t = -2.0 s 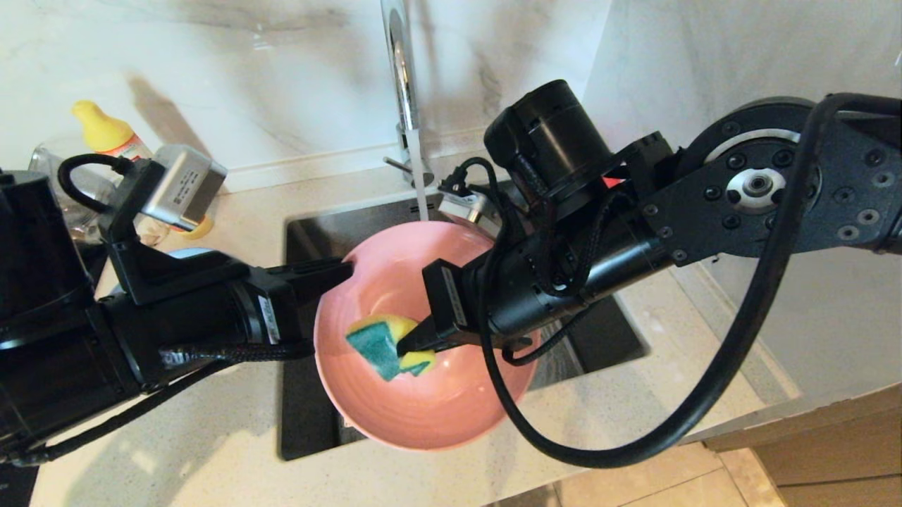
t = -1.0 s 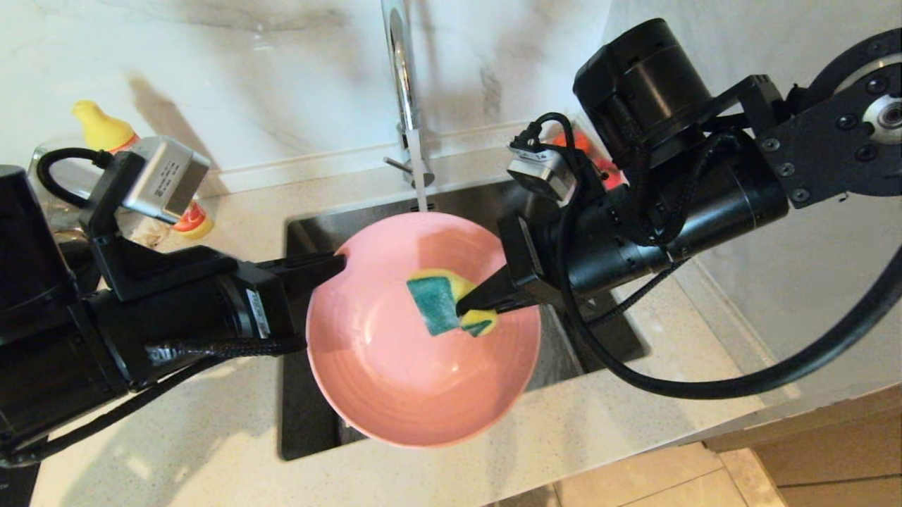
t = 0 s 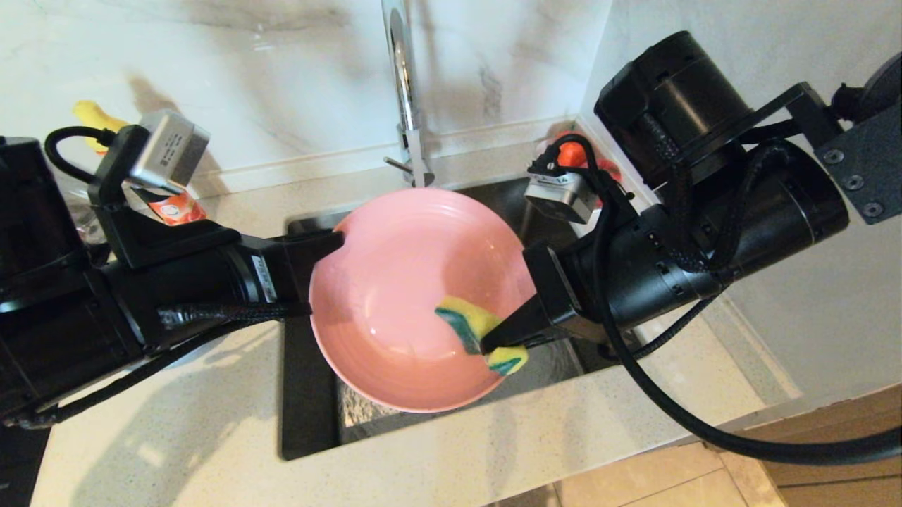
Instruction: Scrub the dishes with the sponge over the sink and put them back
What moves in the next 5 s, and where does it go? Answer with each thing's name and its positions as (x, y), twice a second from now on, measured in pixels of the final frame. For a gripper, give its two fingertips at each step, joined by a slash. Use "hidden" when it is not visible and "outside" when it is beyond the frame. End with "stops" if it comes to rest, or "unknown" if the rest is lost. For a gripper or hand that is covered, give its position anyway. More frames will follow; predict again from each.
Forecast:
pink plate: (423, 300) (428, 288) (433, 277) (438, 257) (449, 249) (447, 256) (419, 260) (382, 248) (329, 202) (283, 163) (265, 158)
yellow and green sponge: (482, 335) (544, 259) (605, 184) (658, 164) (667, 187) (669, 204) (667, 223) (666, 244) (669, 269) (671, 286) (671, 290)
robot's left gripper: (338, 236)/(339, 236) (350, 252)/(351, 252) (363, 261)/(363, 260) (370, 248)/(371, 248) (387, 242)/(387, 242) (393, 247)/(394, 246) (385, 250)/(386, 250) (321, 224)/(322, 224) (260, 174)/(260, 175) (199, 113)/(200, 114) (165, 100)/(167, 100)
robot's right gripper: (491, 344)/(492, 345) (509, 279)/(510, 279) (602, 170)/(603, 171) (670, 172)/(670, 173) (674, 198)/(675, 199) (677, 216)/(677, 217) (677, 233)/(678, 234) (674, 262)/(675, 263) (680, 297)/(681, 297) stops

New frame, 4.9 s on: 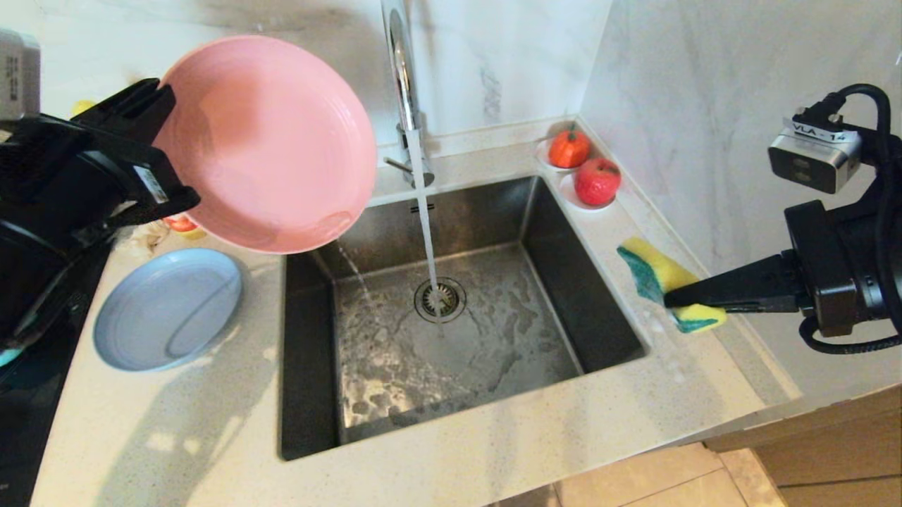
pink plate: (262, 145) (273, 194) (285, 242) (205, 232) (106, 227) (29, 259) (5, 300) (3, 317) (3, 319) (2, 330) (2, 361)
yellow and green sponge: (671, 286) (671, 300) (671, 314) (662, 314) (655, 314) (644, 314) (637, 314) (635, 317) (634, 318) (633, 323) (636, 331)
robot's left gripper: (170, 93)/(171, 94) (180, 151)/(182, 151) (199, 208)/(200, 208) (109, 215)/(110, 214) outside outside outside outside outside outside outside
robot's right gripper: (679, 300)/(679, 300) (678, 302)/(679, 303) (679, 328)/(680, 329) (670, 330)/(671, 331) (664, 328)/(665, 329) (652, 323)/(653, 323) (645, 327)/(646, 327) (643, 328)/(644, 329) (640, 328)/(641, 328) (640, 332)/(641, 332) (643, 344)/(644, 345)

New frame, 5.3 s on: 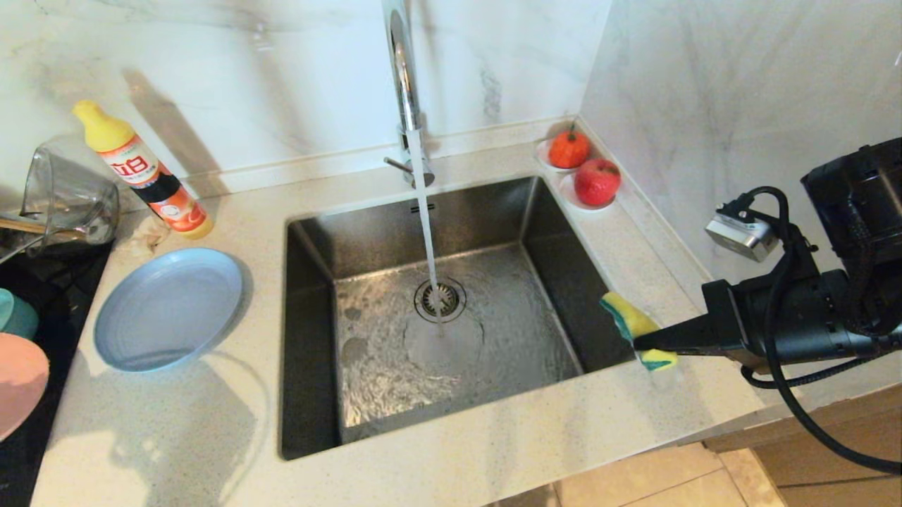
pink plate: (3, 387) (7, 419) (5, 431) (4, 426) (3, 413) (3, 400) stops
yellow and green sponge: (638, 332) (644, 335) (645, 334) (642, 335) (640, 336) (640, 335) (640, 336) (640, 337) (644, 337) (655, 334) (665, 333)
robot's left gripper: outside outside outside outside outside outside outside outside outside outside (86, 312)/(87, 312)
robot's right gripper: (646, 344)/(647, 345) (652, 348)/(653, 348) (653, 347)/(654, 348) (650, 349)/(651, 350) (648, 350)/(649, 350) (648, 349)/(649, 349) (648, 348)/(649, 349) (648, 351)/(649, 351) (648, 352)/(649, 353) (652, 346)/(653, 347) (676, 347)/(677, 347)

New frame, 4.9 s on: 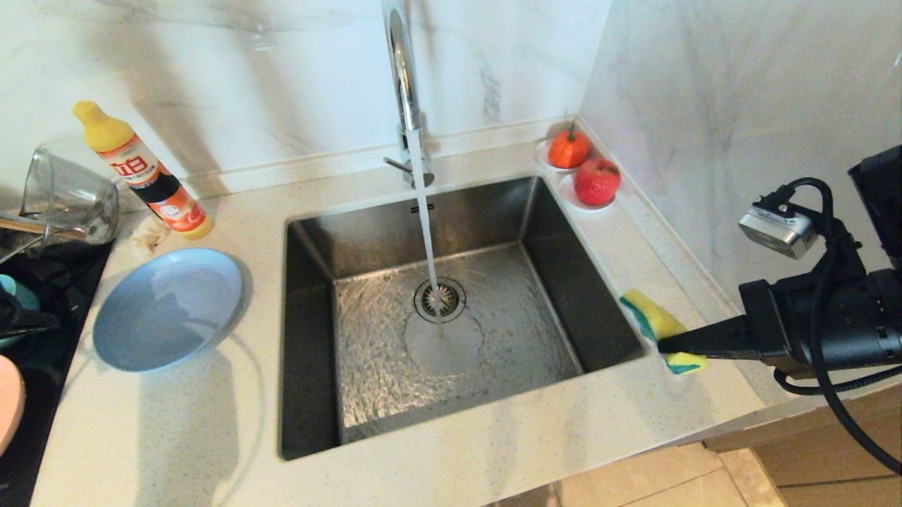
blue plate: (169, 310) (169, 310) (169, 310) (157, 311) (145, 312) stops
yellow and green sponge: (662, 332) (671, 334) (672, 341) (670, 347) (668, 353) (669, 356) stops
robot's left gripper: (53, 322)/(54, 321) (113, 291)/(114, 291) (110, 302)/(149, 279) (93, 323)/(146, 286) (95, 329)/(152, 287) (72, 303)/(133, 254) (45, 317)/(117, 272) (46, 337)/(120, 294) (54, 341)/(126, 298) (69, 348)/(137, 304) (89, 338)/(123, 315)
robot's right gripper: (670, 346)/(671, 346) (679, 349)/(680, 350) (680, 356)/(681, 356) (677, 363)/(678, 363) (676, 367)/(677, 368) (677, 371)/(678, 371) stops

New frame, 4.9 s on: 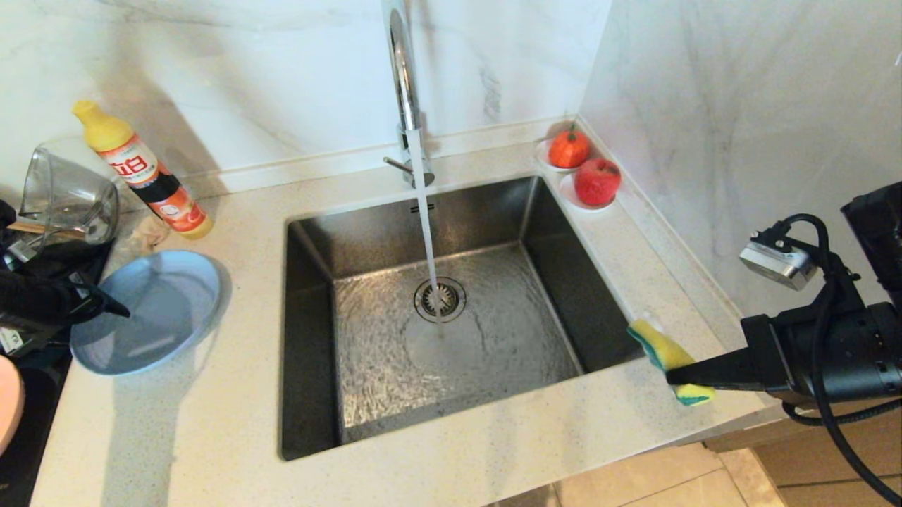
blue plate: (145, 313) (156, 294) (172, 273) (212, 238) (309, 216) (403, 227) (445, 252) (448, 264) (390, 267) (326, 232) (282, 159)
yellow and green sponge: (671, 362) (671, 362) (671, 361) (673, 358) (677, 355) (682, 356) (685, 359) (687, 365) (693, 375) (702, 395) (707, 402)
robot's left gripper: (82, 340)/(127, 311) (106, 328)/(110, 325) (99, 302)/(100, 301) (122, 269)/(122, 268) (241, 239)/(241, 239) (351, 246)/(351, 245) (387, 263)/(387, 262) (389, 273)/(390, 272) (325, 278)/(326, 278) (255, 237)/(256, 237) (195, 159)/(196, 159)
robot's right gripper: (678, 377)/(679, 378) (678, 376)/(679, 376) (677, 376)/(679, 376) (678, 375)/(679, 376) (684, 369)/(685, 370) (689, 371)/(690, 371) (692, 375)/(693, 376) (693, 380)/(694, 381) (697, 390)/(698, 390) (709, 412)/(710, 412) (714, 420)/(715, 420)

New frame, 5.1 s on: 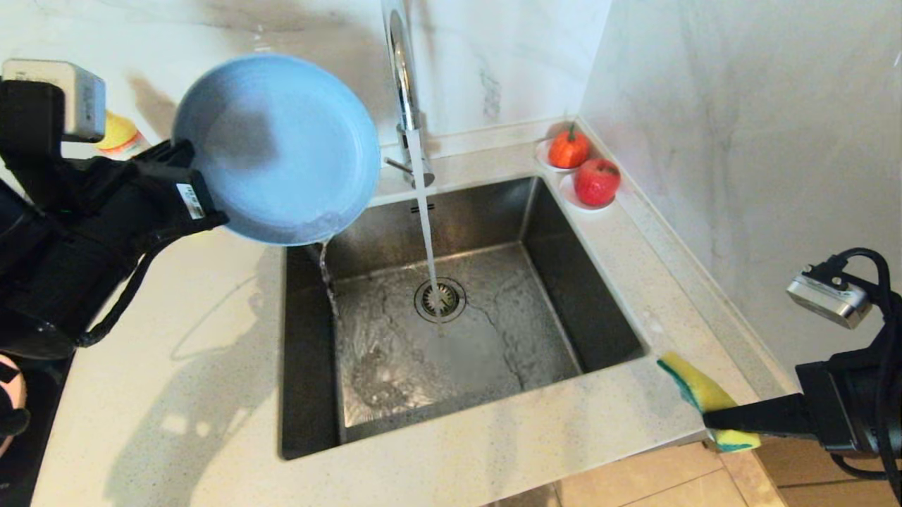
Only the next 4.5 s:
blue plate: (276, 149) (281, 167) (340, 252) (406, 294) (443, 289) (466, 270) (490, 252) (496, 257) stops
yellow and green sponge: (708, 403) (708, 397) (704, 353) (679, 310) (624, 306) (558, 318) (492, 331) (485, 311) (491, 288) (506, 271)
robot's left gripper: (189, 148)/(190, 149) (183, 157)/(185, 157) (248, 231)/(249, 231) (314, 276)/(314, 276) (371, 236)/(372, 236) (402, 232)/(403, 233) (407, 226)/(409, 226) (415, 232)/(416, 232) (410, 238)/(411, 238) (407, 236)/(408, 237)
robot's right gripper: (715, 420)/(716, 420) (715, 416)/(716, 416) (715, 369)/(716, 370) (696, 334)/(696, 334) (614, 340)/(615, 341) (521, 351)/(522, 351) (491, 341)/(492, 342) (483, 322)/(484, 323) (495, 291)/(497, 292) (518, 268)/(520, 269)

